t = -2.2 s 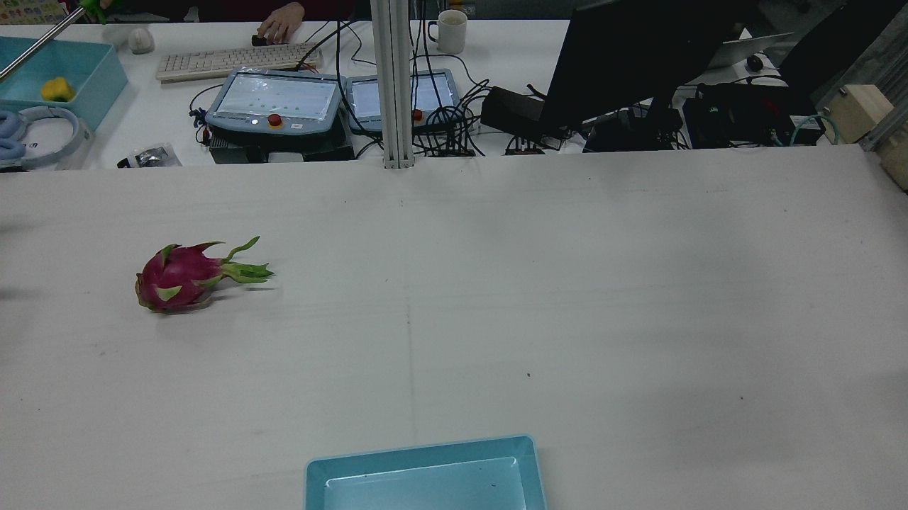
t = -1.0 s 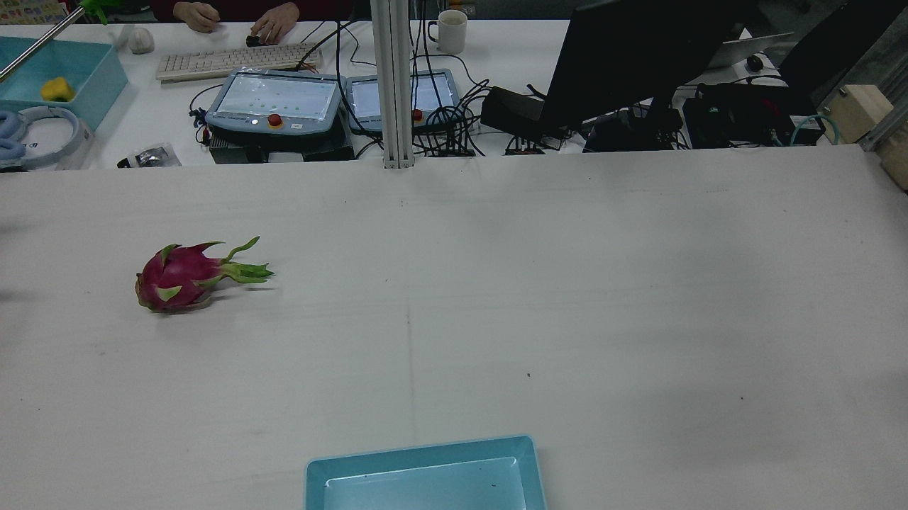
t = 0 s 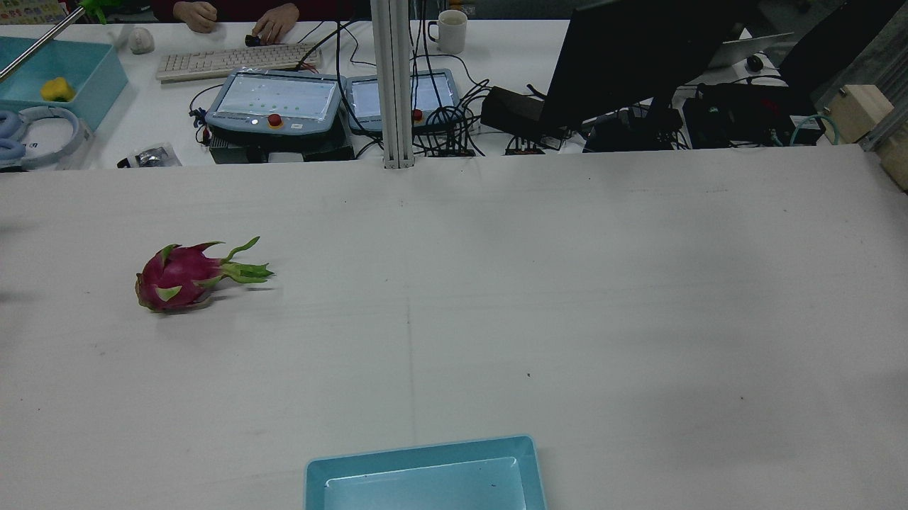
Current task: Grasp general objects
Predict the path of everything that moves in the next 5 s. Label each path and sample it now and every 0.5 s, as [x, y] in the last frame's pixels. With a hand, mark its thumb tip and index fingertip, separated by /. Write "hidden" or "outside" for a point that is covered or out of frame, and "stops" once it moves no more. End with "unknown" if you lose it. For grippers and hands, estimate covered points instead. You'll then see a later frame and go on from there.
human hand on the left: [216, 16]/[211, 28] [162, 10]/[165, 23] [172, 20]/[170, 41] [155, 3]/[145, 10] [157, 3]/[148, 10] [166, 7]/[164, 21] [175, 12]/[179, 28] [186, 15]/[186, 27] [201, 16]/[195, 28] stops

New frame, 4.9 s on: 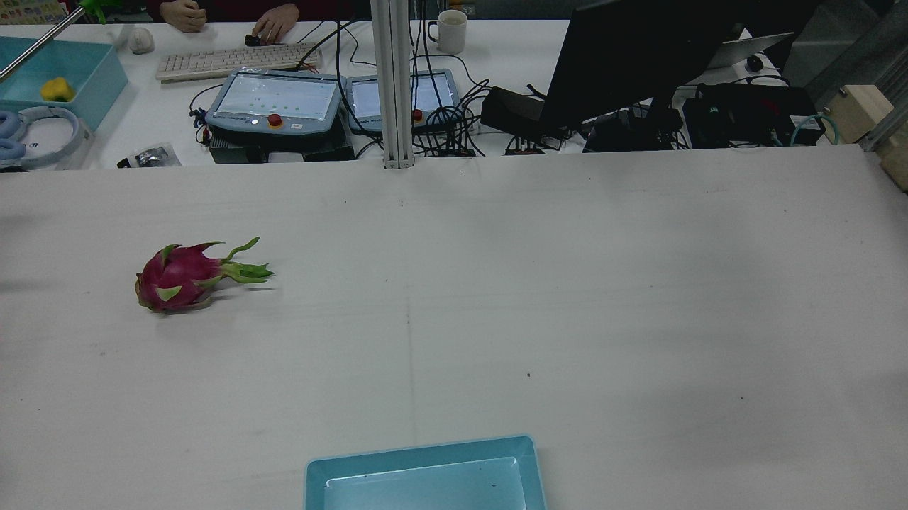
five-fingered robot hand: outside outside outside outside outside [104, 305]/[112, 200] [124, 289]/[121, 195] [139, 290]/[133, 192] [157, 307]/[155, 195] [158, 313]/[161, 195] [173, 306]/[167, 198]

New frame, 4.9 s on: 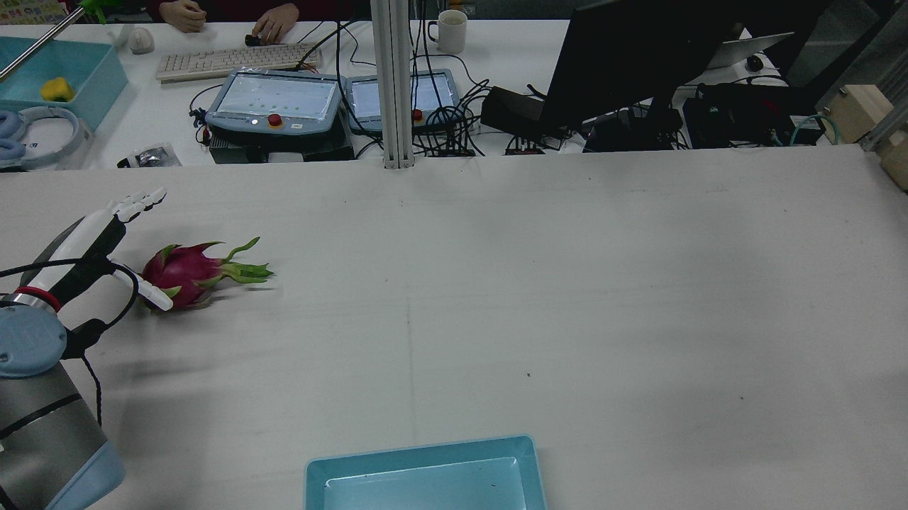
pink dragon fruit: [187, 276] [187, 276] [187, 276] [187, 276] [187, 276] [187, 276] [187, 276] [180, 287] [184, 278] [190, 263] [259, 242]
five-fingered robot hand: [169, 306]/[165, 195] [193, 304]/[179, 212] [194, 302]/[176, 217] [194, 302]/[176, 216] [194, 304]/[177, 217] [201, 310]/[189, 234] [206, 303]/[191, 246] [203, 296]/[180, 258] [206, 280]/[179, 249] [210, 262]/[181, 234] [271, 238]/[249, 211]

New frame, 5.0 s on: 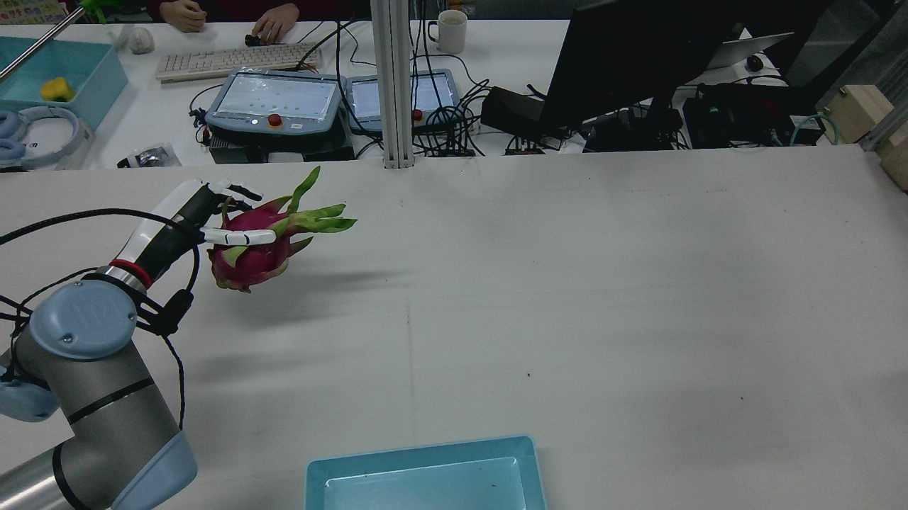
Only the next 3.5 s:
pink dragon fruit: [263, 241] [332, 227] [383, 244] [438, 309] [493, 375] [515, 422] [512, 456] [509, 491]
five-fingered robot hand: [274, 237]/[253, 210] [323, 224]/[340, 186] [364, 242]/[384, 202] [416, 314]/[441, 262] [468, 387]/[498, 322] [500, 437]/[539, 365] [518, 469]/[568, 396] [536, 501]/[597, 428]

